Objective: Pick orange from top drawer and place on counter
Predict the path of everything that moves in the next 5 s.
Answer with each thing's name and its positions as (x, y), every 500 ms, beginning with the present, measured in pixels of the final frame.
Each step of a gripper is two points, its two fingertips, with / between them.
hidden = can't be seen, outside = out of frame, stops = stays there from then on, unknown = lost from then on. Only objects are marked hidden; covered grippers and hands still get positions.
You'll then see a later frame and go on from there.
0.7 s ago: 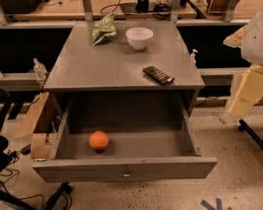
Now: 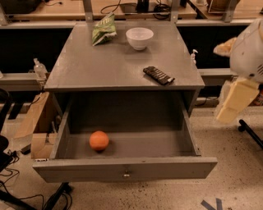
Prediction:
robot gripper: (220, 121)/(215, 50) (195, 126)/(198, 62) (174, 131)/(180, 72) (154, 135)/(161, 81) (136, 137)/(143, 89) (129, 141)/(137, 95) (122, 143)/(129, 99) (115, 143)/(121, 100) (111, 144)/(116, 103) (107, 146)/(112, 105) (103, 150)/(106, 110)

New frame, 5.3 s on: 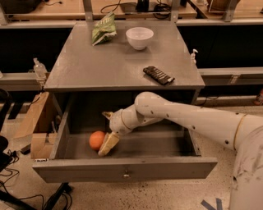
orange: (99, 141) (97, 141) (93, 140) (87, 126) (81, 112) (74, 91) (68, 64) (68, 48) (79, 46) (84, 50) (87, 53)
robot gripper: (101, 154)/(103, 113) (96, 153)/(97, 126) (90, 151)/(91, 131) (83, 139)/(85, 116) (76, 126)/(80, 101) (68, 106)/(75, 80) (62, 79)/(70, 54) (62, 61)/(71, 38) (74, 57)/(83, 38) (78, 61)/(86, 44) (82, 64)/(88, 48)

